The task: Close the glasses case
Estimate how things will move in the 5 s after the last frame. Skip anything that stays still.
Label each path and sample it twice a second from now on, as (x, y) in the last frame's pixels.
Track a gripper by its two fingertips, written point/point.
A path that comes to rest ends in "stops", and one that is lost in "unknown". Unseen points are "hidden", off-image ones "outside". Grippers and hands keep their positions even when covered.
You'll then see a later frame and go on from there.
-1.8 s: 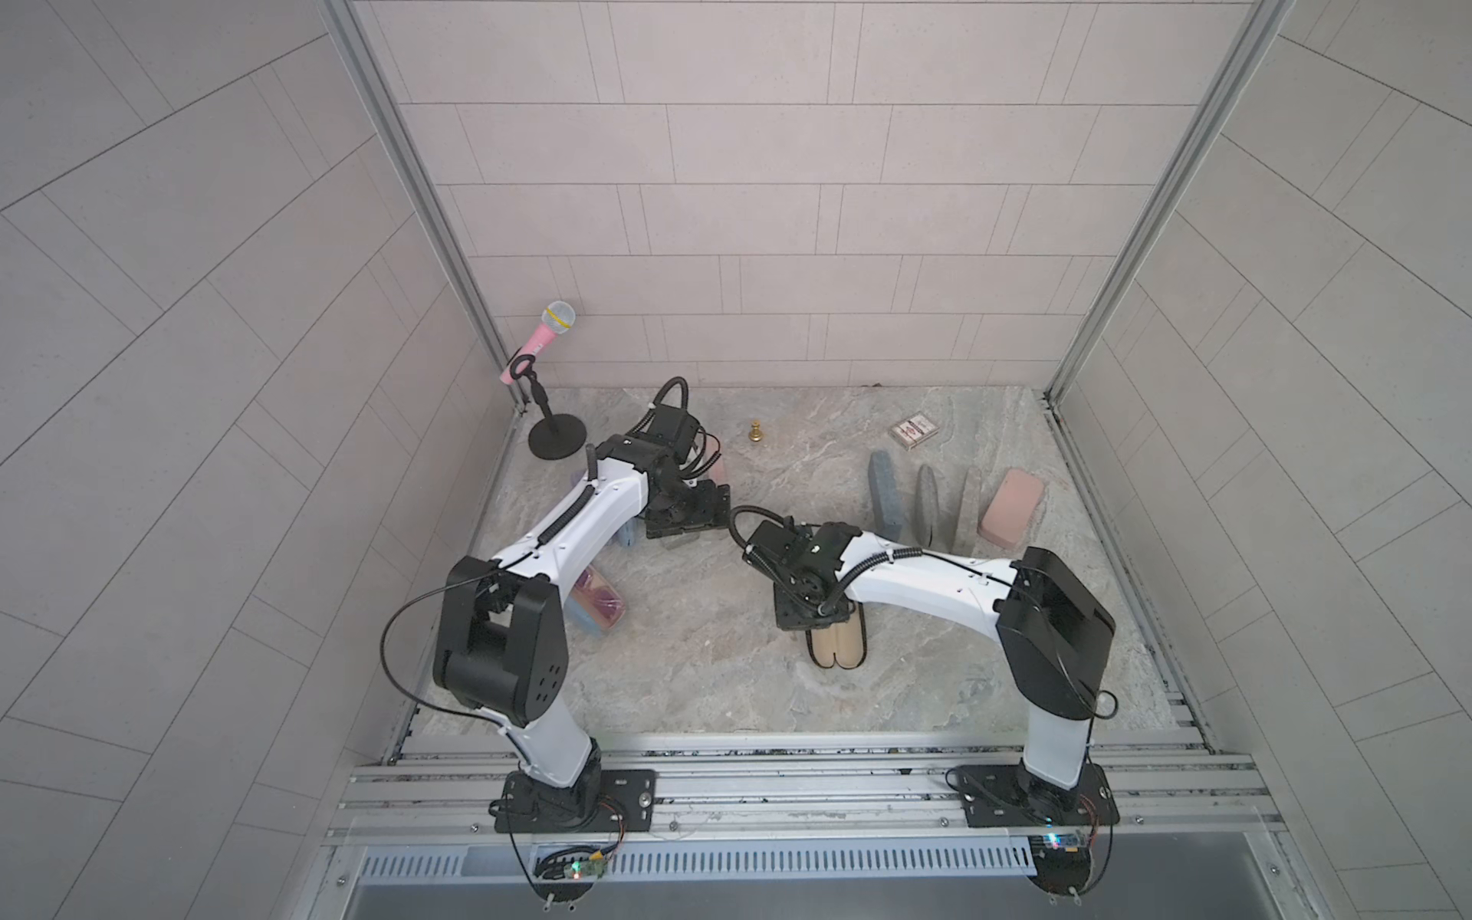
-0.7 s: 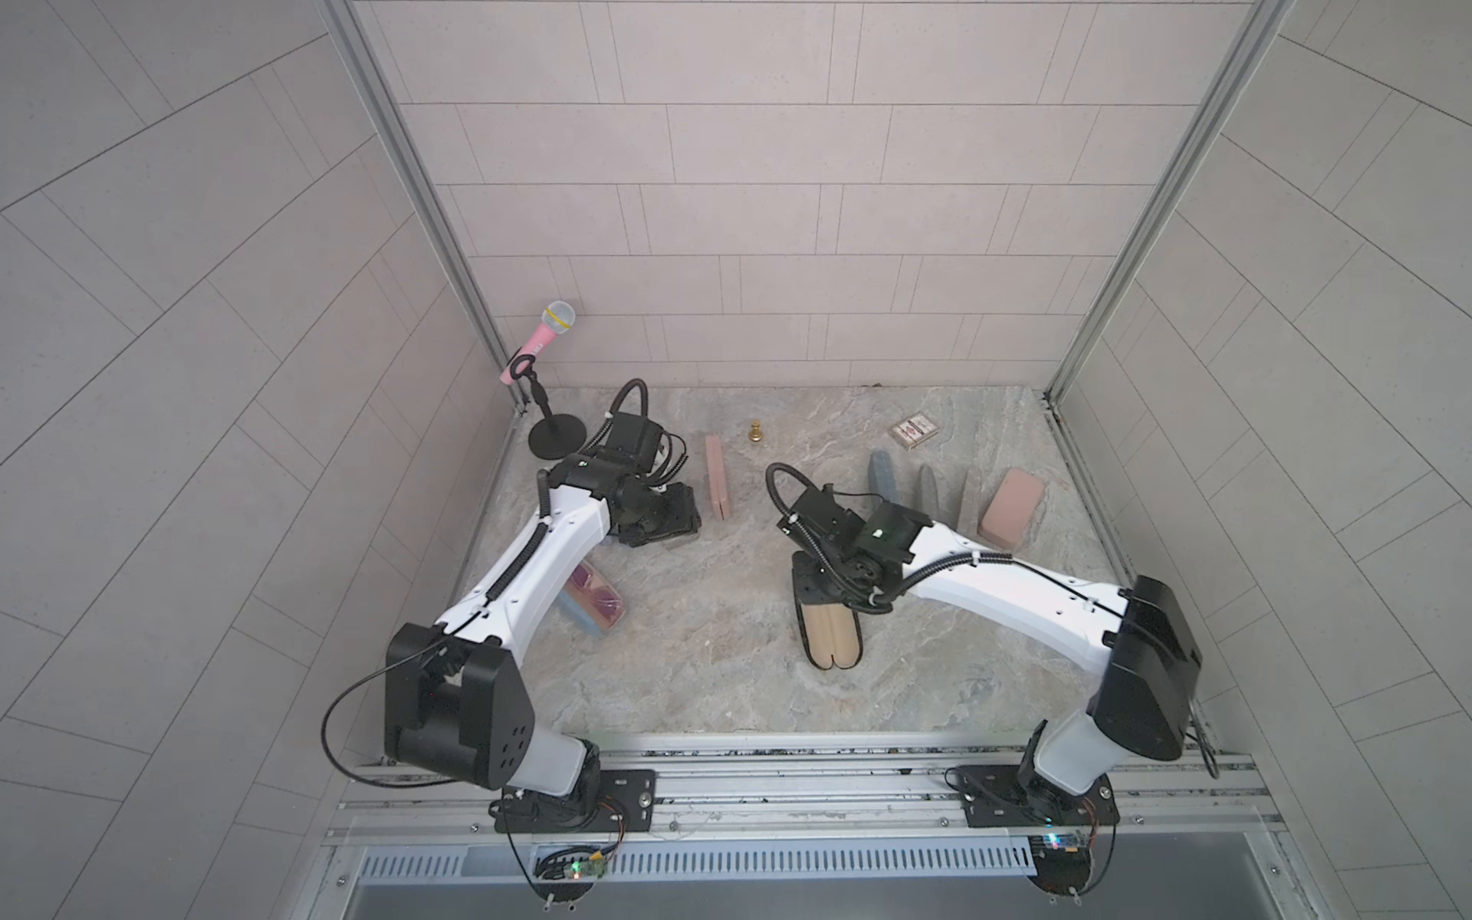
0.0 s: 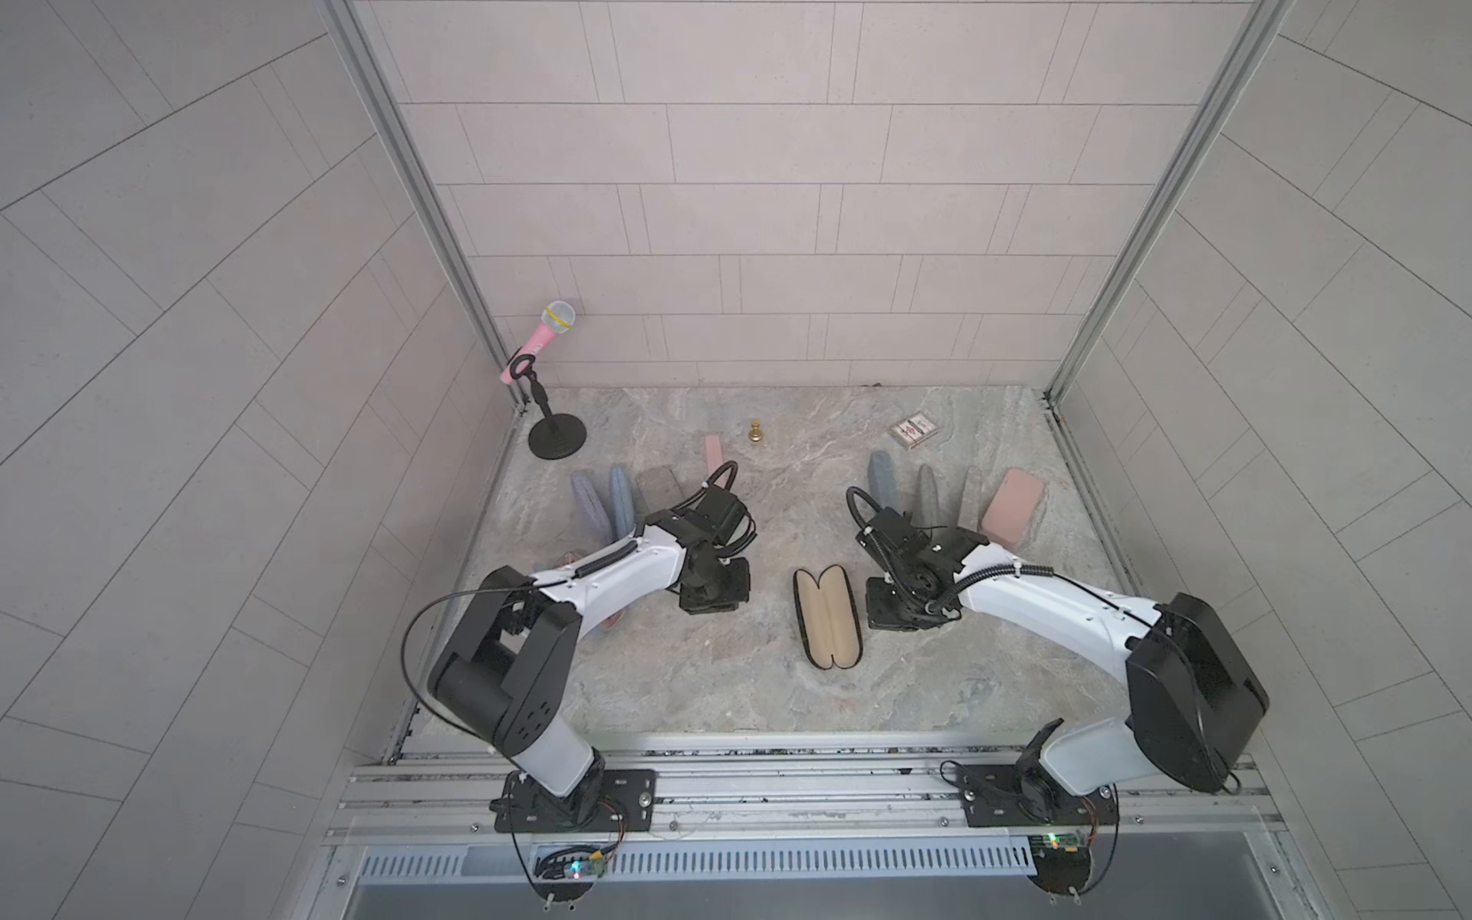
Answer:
left gripper: (727, 600)/(743, 596) (755, 605)/(768, 600) (782, 610)/(793, 605) (799, 615)/(808, 610) (802, 617)/(811, 613) (800, 619)/(810, 614) (804, 616)/(813, 612) (807, 614)/(817, 609) (802, 604)/(817, 603) (805, 609)/(824, 611) (812, 623)/(837, 628)
right gripper: (869, 619)/(872, 605) (859, 623)/(861, 609) (848, 626)/(851, 613) (844, 629)/(846, 615) (841, 631)/(844, 617) (837, 632)/(839, 619) (832, 634)/(835, 620) (828, 632)/(830, 619) (858, 623)/(858, 607) (885, 622)/(886, 606) (911, 628)/(913, 612)

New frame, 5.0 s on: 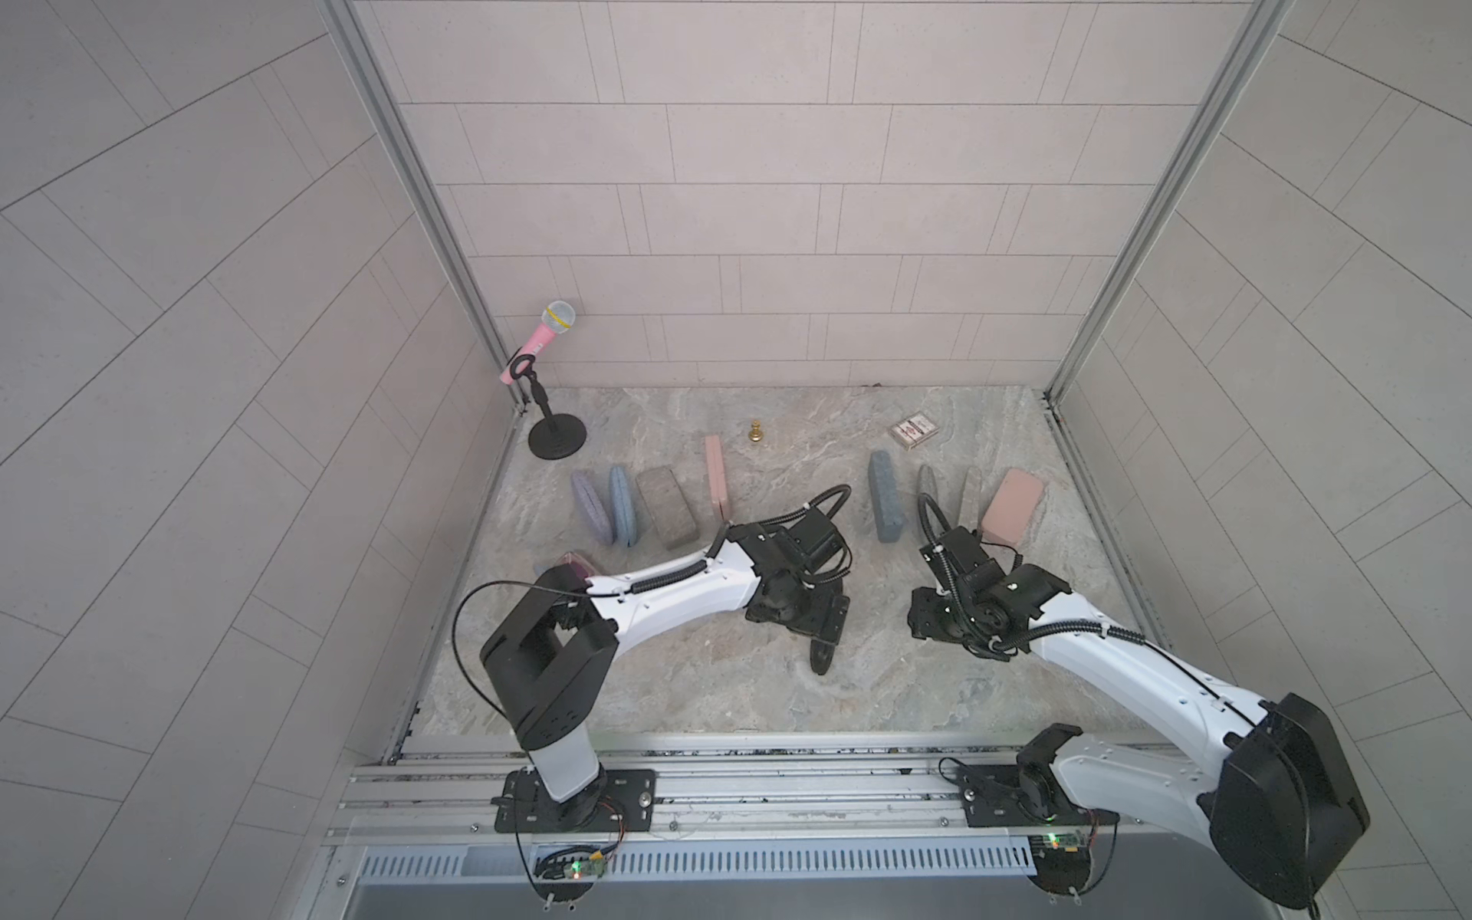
black glasses case with tan lining: (826, 623) (821, 621) (826, 621) (826, 621) (826, 621) (831, 593) (826, 543) (814, 505) stops
left gripper: (812, 623)/(837, 628) (803, 635)/(830, 642) (814, 552)/(844, 557) (803, 552)/(835, 559) (807, 608)/(836, 615) (816, 599)/(844, 604) (812, 546)/(839, 550) (800, 508)/(829, 510) (776, 503)/(806, 505) (692, 540)/(721, 535) (598, 592)/(629, 578)
right gripper: (911, 628)/(913, 612) (911, 637)/(913, 621) (911, 637)/(913, 621) (911, 637)/(913, 621) (912, 637)/(914, 621) (913, 638)/(915, 622) (909, 639)/(911, 623) (904, 639)/(906, 623) (904, 639)/(906, 623) (899, 645)/(901, 629) (891, 651)/(893, 635)

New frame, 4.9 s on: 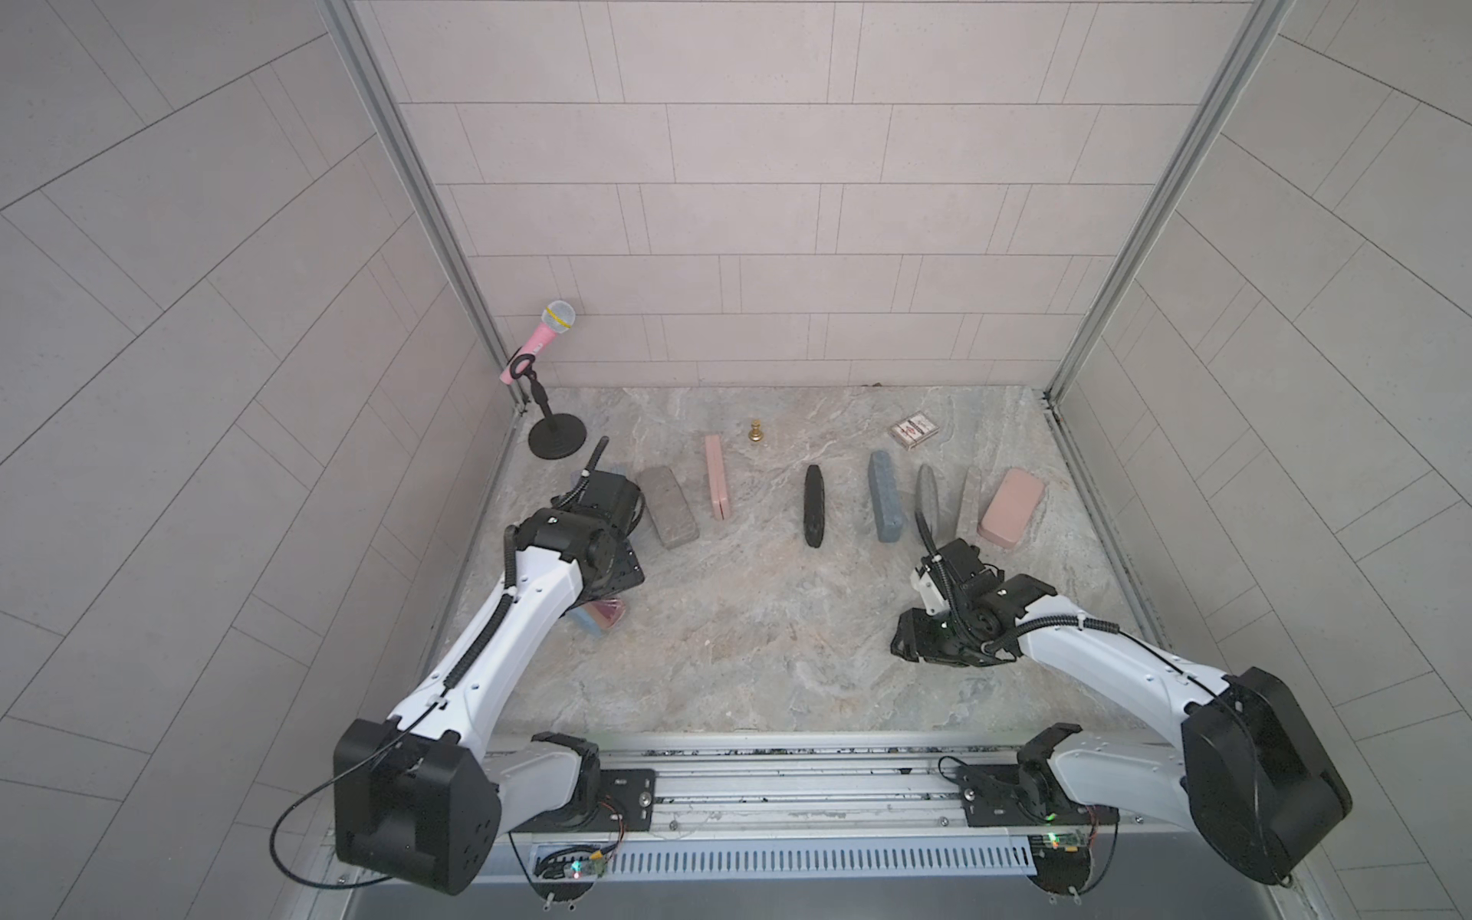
light blue case with pink glasses: (580, 591) (580, 591) (582, 591) (594, 593) (658, 603) (734, 615) (767, 622) stops
left gripper: (605, 589)/(635, 575) (570, 607)/(607, 589) (573, 609)/(610, 589) (576, 613)/(613, 594) (638, 625)/(669, 614) (713, 639)/(738, 636) (748, 646)/(769, 646) (750, 640)/(772, 640) (752, 631)/(776, 631) (730, 614)/(754, 611) (704, 599)/(724, 592)
right gripper: (892, 651)/(895, 635) (883, 653)/(886, 637) (879, 649)/(883, 635) (879, 649)/(883, 635) (879, 640)/(884, 626) (881, 629)/(885, 615) (881, 623)/(886, 609) (876, 614)/(881, 600) (866, 593)/(871, 579) (867, 590)/(871, 575) (866, 602)/(868, 586)

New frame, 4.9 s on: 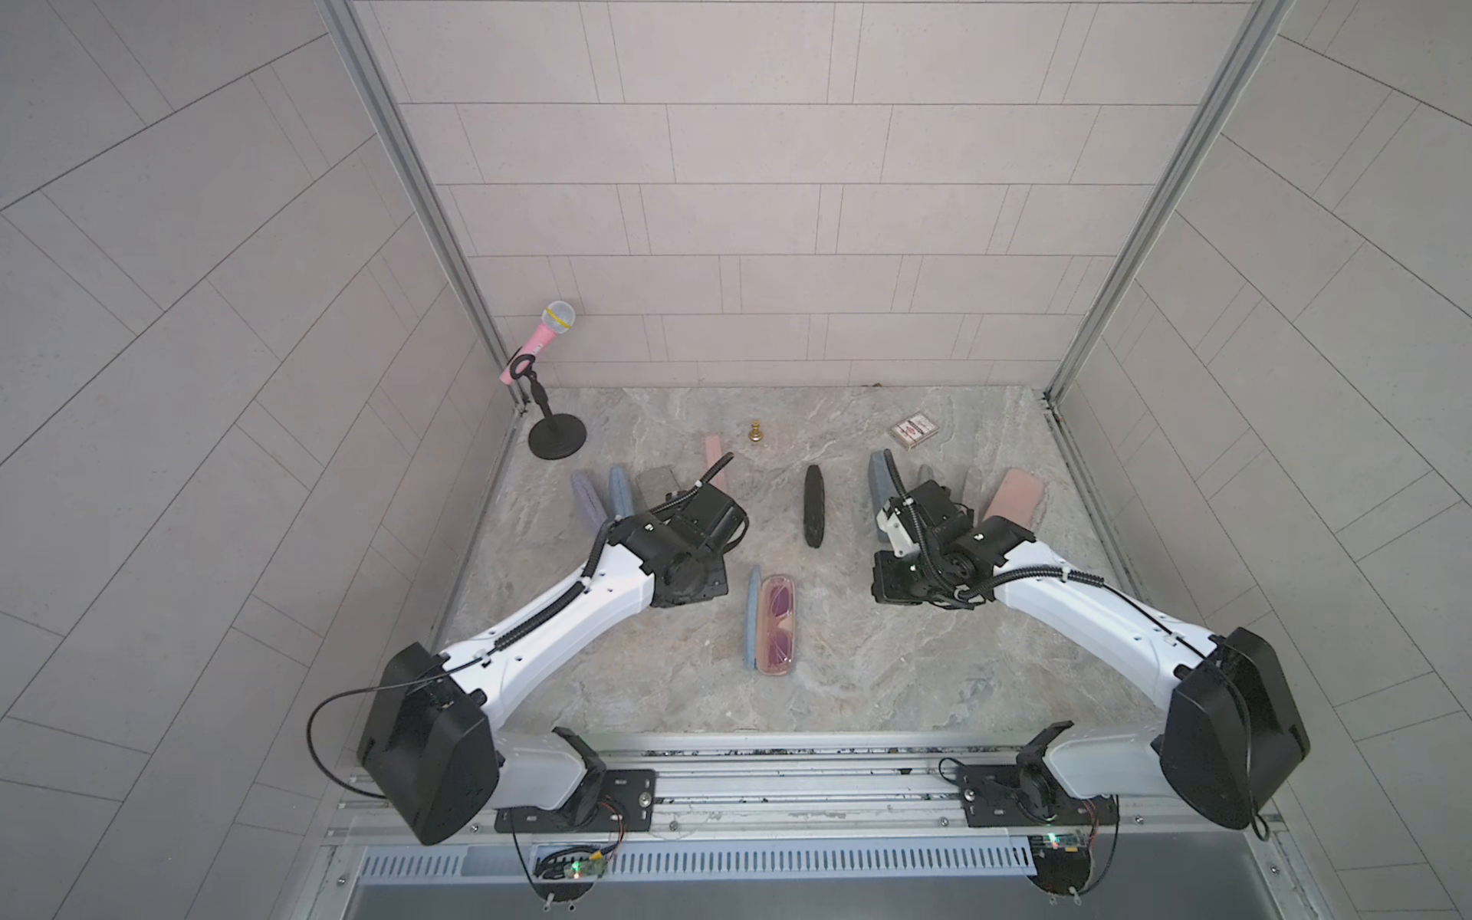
left gripper: (702, 596)/(722, 589) (713, 611)/(730, 604) (728, 622)/(742, 617) (741, 627)/(754, 622) (750, 628)/(761, 623) (745, 632)/(757, 628) (745, 632)/(757, 628) (757, 632)/(768, 628) stops
right gripper: (874, 598)/(876, 582) (835, 618)/(836, 602) (813, 628)/(813, 612) (799, 630)/(799, 614) (794, 630)/(794, 614) (787, 635)/(789, 619) (787, 635)/(787, 619) (784, 630)/(784, 614) (786, 623)/(786, 606) (799, 623)/(798, 607) (802, 629)/(801, 614)

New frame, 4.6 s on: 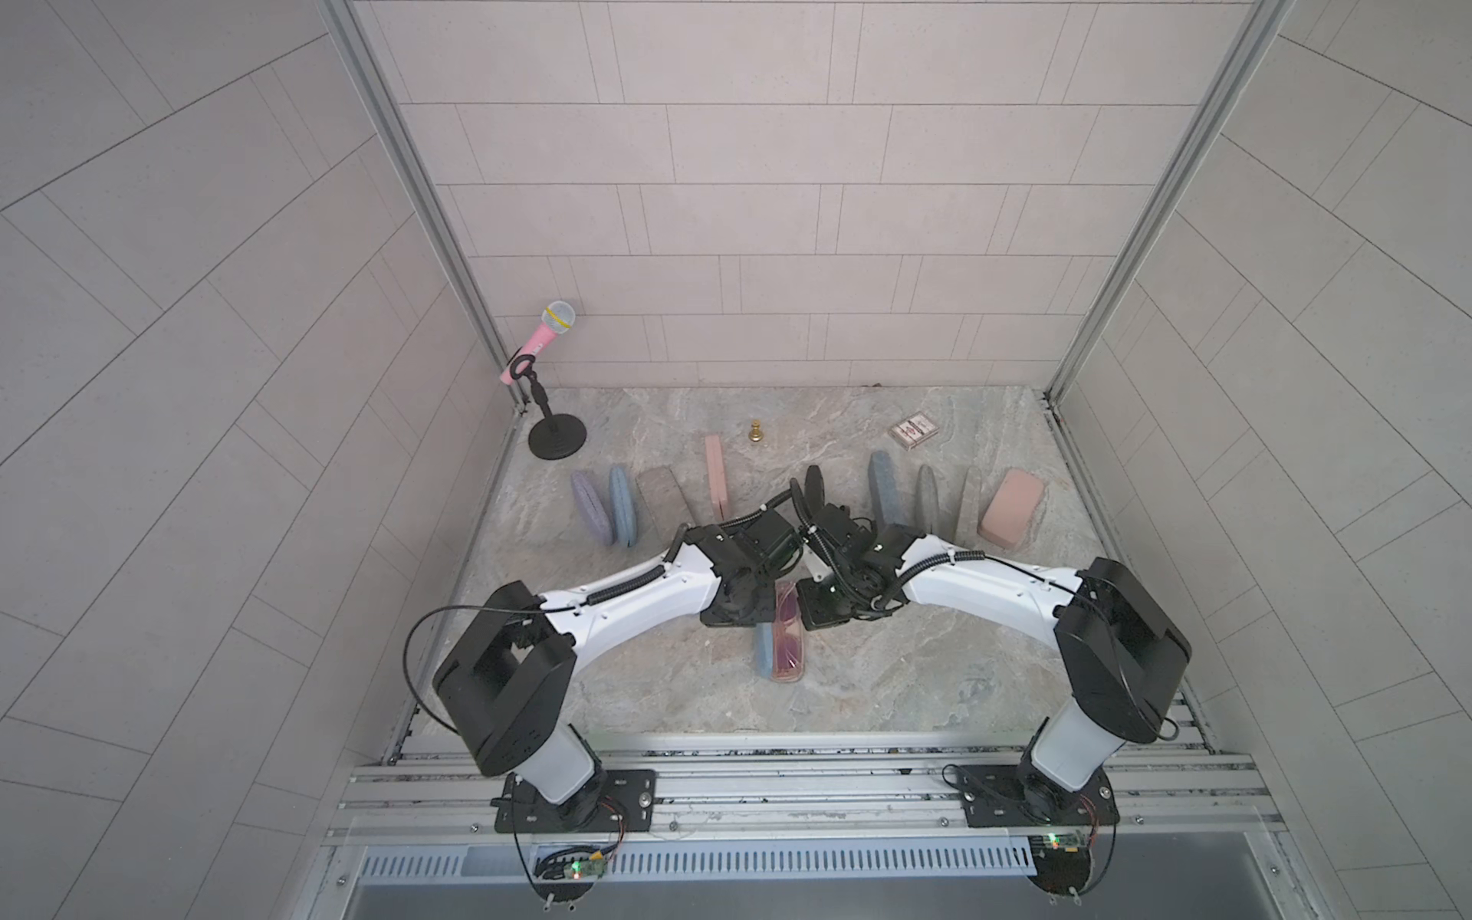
left gripper: (754, 619)/(768, 614) (752, 623)/(766, 618) (749, 627)/(763, 622) (744, 633)/(758, 628) (741, 636)/(754, 631) (742, 640)/(756, 635) (714, 623)/(729, 616) (665, 591)/(683, 582) (624, 571)/(643, 559) (616, 593)/(630, 577) (616, 593)/(630, 577)
right gripper: (803, 623)/(800, 607) (801, 631)/(802, 616) (799, 638)/(801, 624) (792, 640)/(794, 627) (786, 643)/(788, 629) (773, 642)/(776, 628) (768, 643)/(767, 627) (770, 645)/(765, 625) (768, 651)/(759, 628) (754, 672)/(742, 649) (769, 672)/(758, 650)

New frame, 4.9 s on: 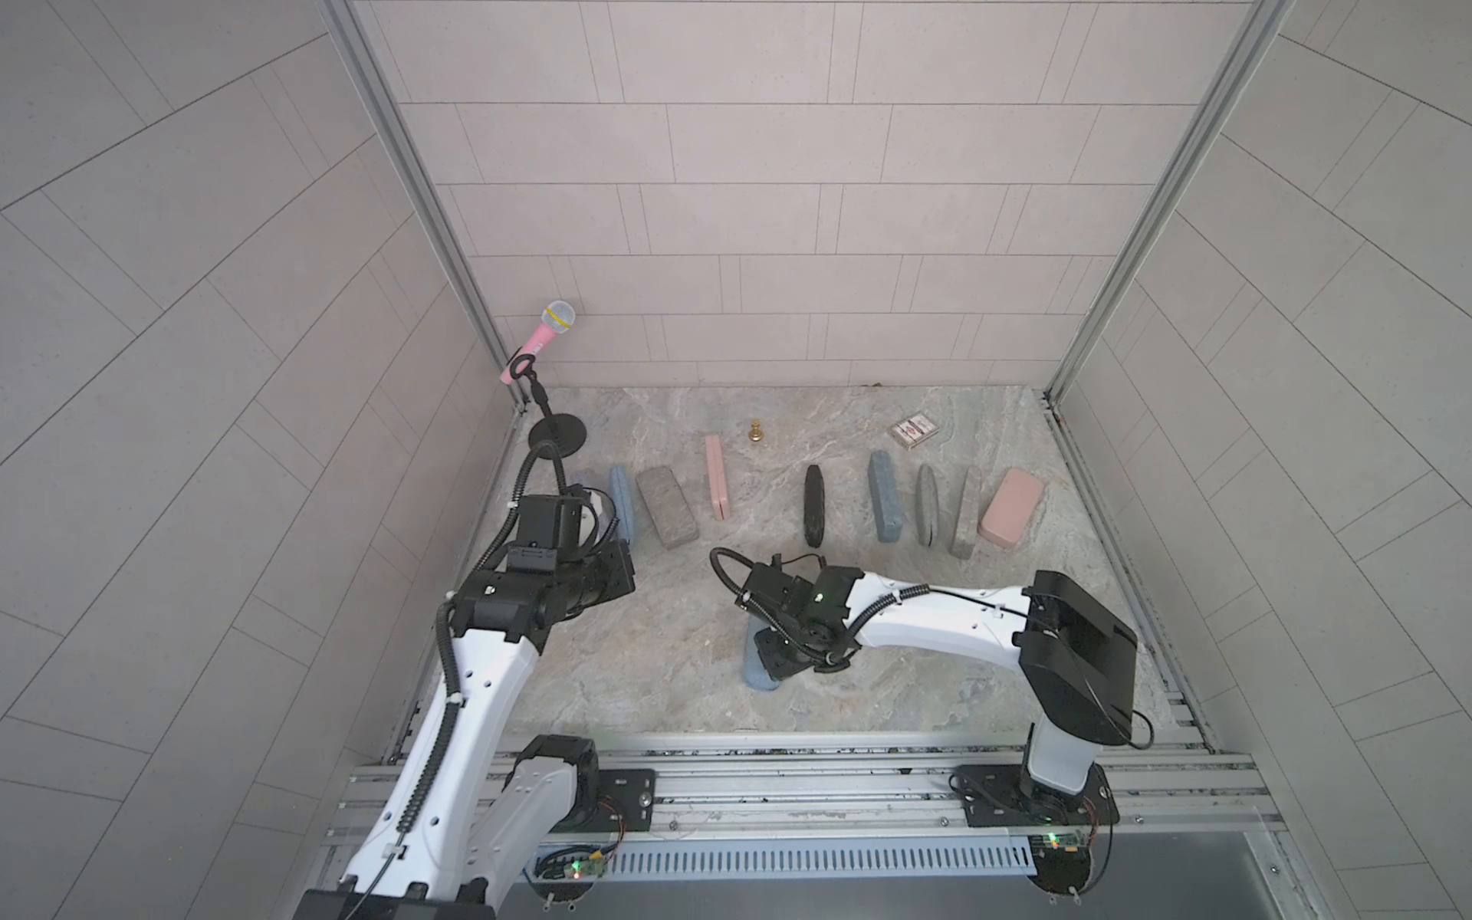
gray oval glasses case: (927, 504) (927, 504) (927, 504) (927, 504) (927, 504) hidden (927, 504) (929, 507) (928, 510) (918, 517) (855, 607)
left gripper: (616, 593)/(630, 577) (616, 593)/(630, 577) (616, 593)/(630, 577) (616, 593)/(630, 577) (616, 593)/(630, 577) (617, 593)/(631, 577) (621, 593)/(634, 577) (631, 590)/(644, 575) (646, 587)/(658, 572) (658, 584)/(669, 570) (658, 584)/(669, 570)
right gripper: (770, 674)/(759, 651) (763, 667)/(752, 645) (756, 659)/(744, 638) (756, 651)/(744, 630) (759, 643)/(745, 621) (839, 548)/(839, 530) (914, 498)/(937, 498) (915, 503)/(941, 503) (914, 508)/(941, 508) (904, 520)/(932, 519) (843, 619)/(867, 607)

